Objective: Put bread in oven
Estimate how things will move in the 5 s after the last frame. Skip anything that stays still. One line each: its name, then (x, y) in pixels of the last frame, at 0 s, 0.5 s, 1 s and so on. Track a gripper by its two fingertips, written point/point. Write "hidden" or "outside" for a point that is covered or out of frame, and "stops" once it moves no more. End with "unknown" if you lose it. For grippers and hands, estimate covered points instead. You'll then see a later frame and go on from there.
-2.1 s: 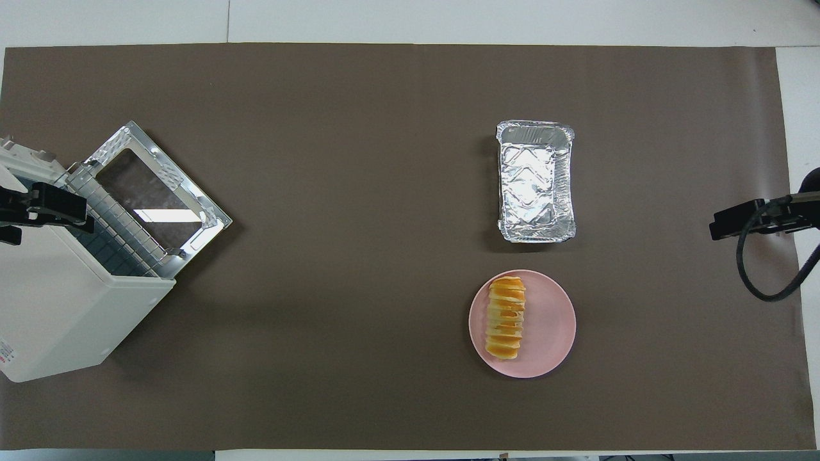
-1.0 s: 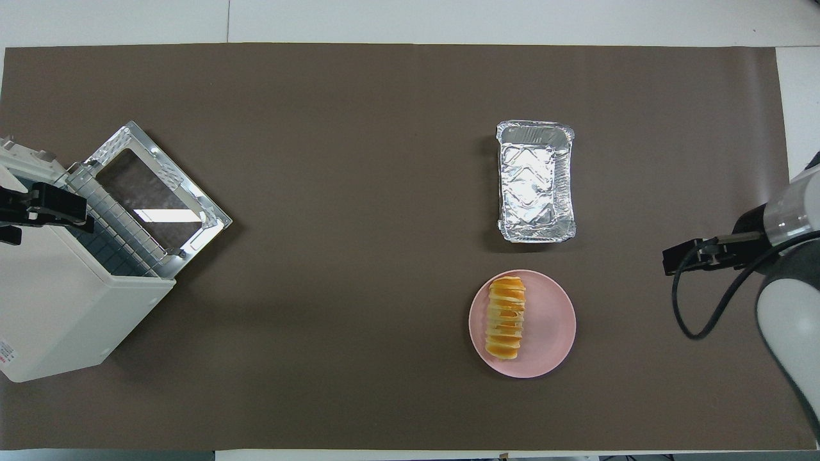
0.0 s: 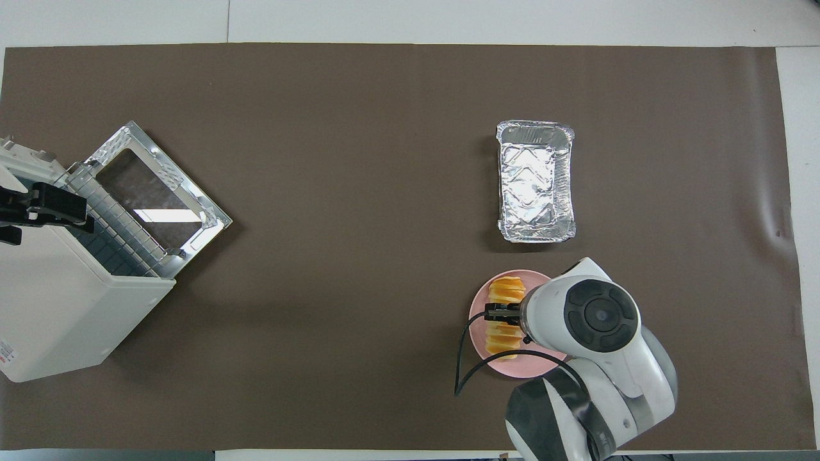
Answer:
golden ridged bread loaf: (506, 318) (506, 318) (507, 316) (512, 294) (546, 227) (539, 187) (547, 170) (539, 169) (529, 175) stops
robot's right gripper: (542, 315)/(493, 310) (535, 311)/(489, 305) (517, 306)/(502, 304) (515, 285)/(509, 284) (549, 215)/(543, 214) (541, 178)/(536, 177) (548, 161)/(543, 161) (539, 160)/(534, 160) (545, 167)/(518, 167) (569, 167)/(524, 166) (590, 171)/(545, 174)

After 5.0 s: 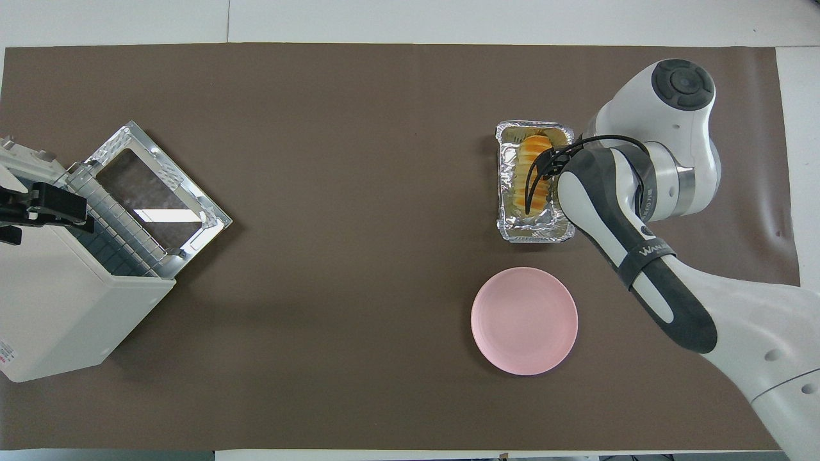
golden ridged bread loaf: (534, 174) (536, 176) (538, 177) (529, 171) (422, 181) (358, 217) (352, 232) (361, 232) (361, 232) (361, 232) hidden
aluminium foil tray: (536, 182) (538, 184) (539, 185) (525, 180) (414, 190) (348, 228) (343, 242) (354, 241) stops
robot's left gripper: (85, 226)/(16, 237) (85, 226)/(16, 237) (85, 226)/(16, 237) (85, 226)/(16, 237) (85, 226)/(16, 237) (85, 226)/(16, 237) (85, 226)/(16, 237) (86, 226)/(17, 237) (166, 199)/(99, 209) (332, 191)/(277, 197) (402, 228)/(356, 228)
robot's right gripper: (590, 170)/(545, 174) (582, 181)/(553, 185) (567, 182)/(566, 182) (560, 172)/(559, 173) (449, 190)/(448, 190) (363, 239)/(363, 239) (385, 240)/(384, 240) (397, 242)/(374, 240) (459, 216)/(409, 206) (608, 189)/(552, 186) (698, 199)/(638, 208)

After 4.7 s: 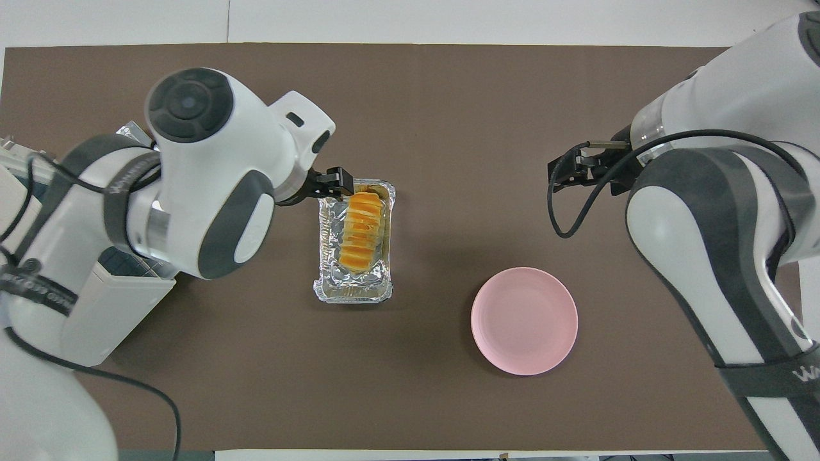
golden ridged bread loaf: (361, 232) hidden hidden (334, 219) (227, 189) (109, 182) (93, 202) (95, 218) (84, 219) (79, 218) (76, 215)
aluminium foil tray: (354, 241) (354, 241) (358, 242) (328, 229) (221, 199) (107, 191) (92, 205) (96, 218) (87, 216) (82, 214) (80, 213)
robot's left gripper: (373, 206)/(324, 209) (412, 237)/(367, 239) (417, 251)/(390, 254) (360, 231)/(360, 231) (240, 162)/(239, 163) (127, 171)/(126, 172) (124, 193)/(124, 193) (129, 207)/(128, 207) (119, 206)/(118, 206) (109, 210)/(108, 210) (128, 184)/(90, 205)
robot's right gripper: (653, 194)/(594, 199) (717, 213)/(656, 222) (741, 216)/(678, 224) (743, 213)/(680, 222) (749, 208)/(684, 216) stops

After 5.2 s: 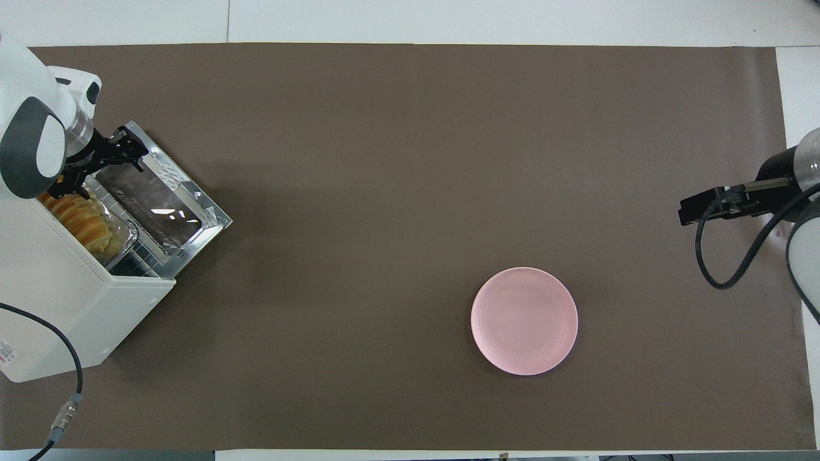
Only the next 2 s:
robot's left gripper: (134, 168)/(85, 193) (102, 171)/(37, 191) (54, 232)/outside (65, 245)/outside (83, 234)/(11, 244)

